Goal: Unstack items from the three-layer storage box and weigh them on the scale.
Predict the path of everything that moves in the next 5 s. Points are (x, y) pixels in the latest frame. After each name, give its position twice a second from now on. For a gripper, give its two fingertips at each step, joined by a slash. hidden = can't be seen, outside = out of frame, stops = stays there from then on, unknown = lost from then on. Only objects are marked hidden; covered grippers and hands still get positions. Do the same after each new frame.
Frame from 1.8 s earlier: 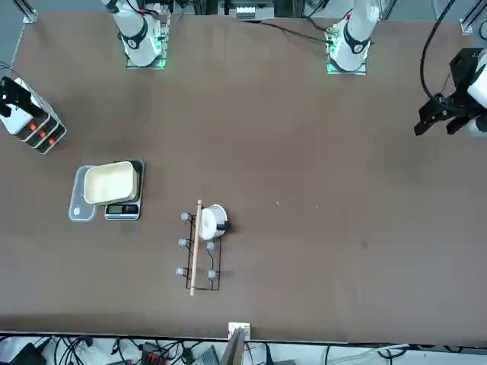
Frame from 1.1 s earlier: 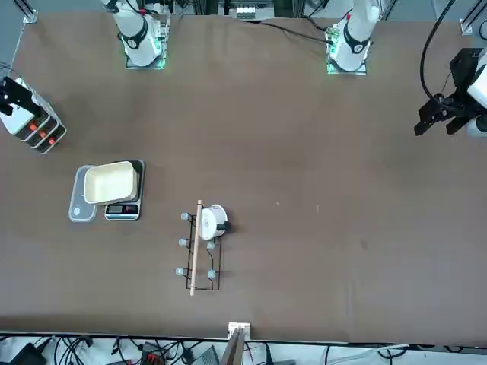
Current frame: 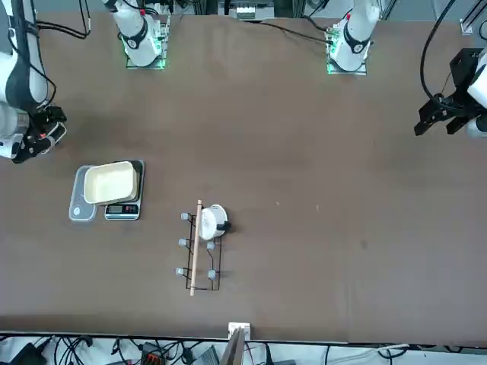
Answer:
top translucent drawer with red handle: hidden (25, 116) (25, 116) (25, 116) (25, 116) (25, 116) (25, 116) (25, 116) (26, 117) (30, 124) (35, 131)
left gripper: (65, 118)/(59, 122) (45, 112)/(37, 116) (41, 113)/(31, 116) (42, 115)/(30, 118) (41, 119)/(30, 123) (38, 120)/(30, 124) (35, 121)/(30, 125) (34, 122)/(30, 125) (35, 123)/(31, 126) (40, 129)/(37, 132) (47, 136)/(42, 140)

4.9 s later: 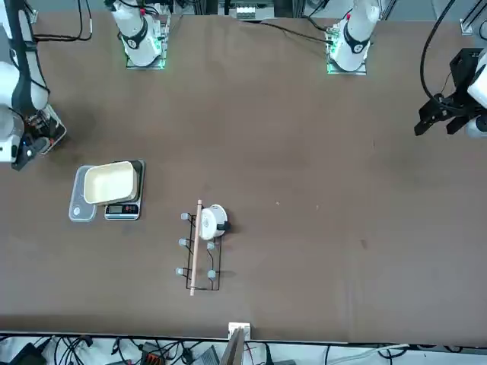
top translucent drawer with red handle: (34, 129) (38, 137) (40, 141) stops
brown chicken wing: hidden (41, 139) (41, 140) (41, 141) (41, 141) (41, 141) (42, 142) (41, 142) (37, 141) (32, 139) (67, 163)
left gripper: (45, 135)/(41, 138) (52, 139)/(46, 144) (58, 141)/(51, 147) (62, 140)/(58, 148) (41, 124)/(37, 130) (47, 129)/(41, 134) (53, 133)/(45, 139) (53, 135)/(49, 140) (48, 134)/(46, 138) (43, 132)/(40, 137) (78, 159)/(75, 164)

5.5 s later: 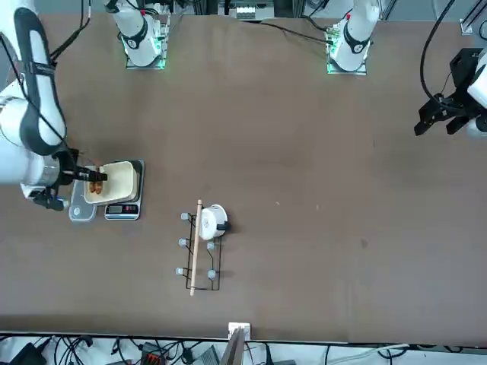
top translucent drawer with red handle: hidden hidden hidden (39, 139) (34, 131) (29, 122) (25, 116) hidden hidden hidden hidden
brown chicken wing: (96, 179) (103, 181) (109, 183) (114, 185) stops
left gripper: (107, 176)/(107, 180) (93, 166)/(90, 171) (79, 156)/(73, 161) (65, 147)/(58, 152) (53, 139)/(47, 143) (40, 131)/(37, 134) (36, 126)/(32, 129) (44, 130)/(37, 134) (52, 134)/(41, 139) (49, 133)/(41, 138) (46, 131)/(40, 135)

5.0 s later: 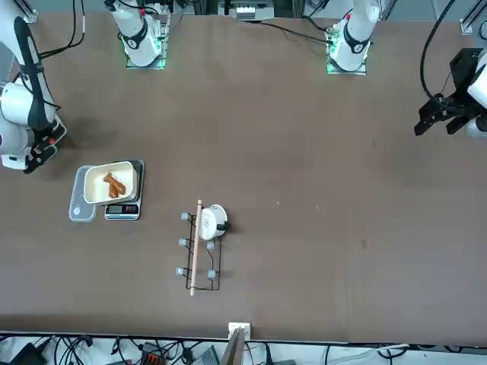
middle translucent drawer with red handle: (35, 125) (37, 127) (39, 130) (43, 134) (47, 139) (51, 145) stops
left gripper: (46, 131)/(40, 135) (47, 134)/(43, 137) (49, 137)/(45, 140) (53, 139)/(48, 142) (59, 139)/(51, 144) (65, 139)/(54, 146) (49, 133)/(42, 137) (59, 133)/(47, 138) (63, 138)/(50, 144) (64, 138)/(53, 143) (57, 137)/(48, 141)

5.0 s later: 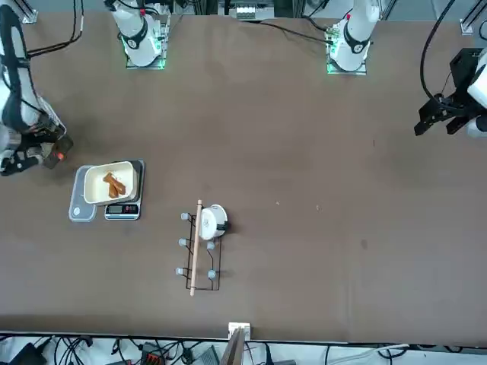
middle translucent drawer with red handle: (52, 147) (52, 147) (52, 147) hidden (52, 147) (52, 147) (52, 147) (52, 147) (52, 147) (48, 141) (40, 130)
off-white garlic bulb: (47, 143) (63, 157) (87, 173) (107, 186) (112, 190) stops
left gripper: (57, 137)/(48, 141) (73, 152)/(67, 156) (97, 168)/(93, 173) (109, 175)/(104, 180) (95, 167)/(87, 173) (72, 157)/(64, 162) (50, 147)/(42, 151) (62, 153)/(56, 157) (65, 151)/(60, 155) (59, 146)/(55, 149) (51, 136)/(46, 140)

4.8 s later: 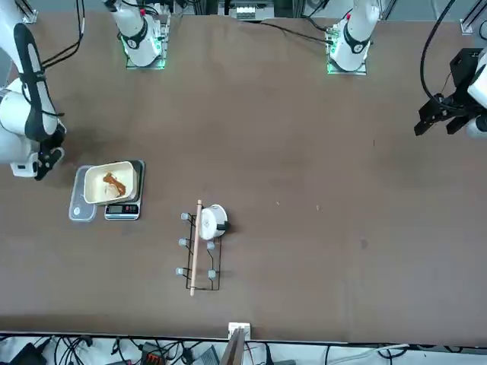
middle translucent drawer with red handle: (45, 136) (35, 125) (35, 125) (35, 125) hidden hidden hidden hidden hidden hidden hidden
bottom translucent drawer with red handle: (44, 133) (44, 133) (44, 133) (44, 133) (44, 133) (44, 133) (44, 133) (44, 133) (44, 133) (48, 138) (54, 145)
left gripper: (56, 141)/(51, 145) (46, 132)/(42, 135) (48, 132)/(43, 136) (56, 135)/(47, 140) (60, 141)/(49, 146) (56, 139)/(49, 144) (54, 139)/(50, 142) (54, 139)/(50, 142) (54, 139)/(50, 142) (58, 144)/(55, 147) (64, 151)/(60, 154)

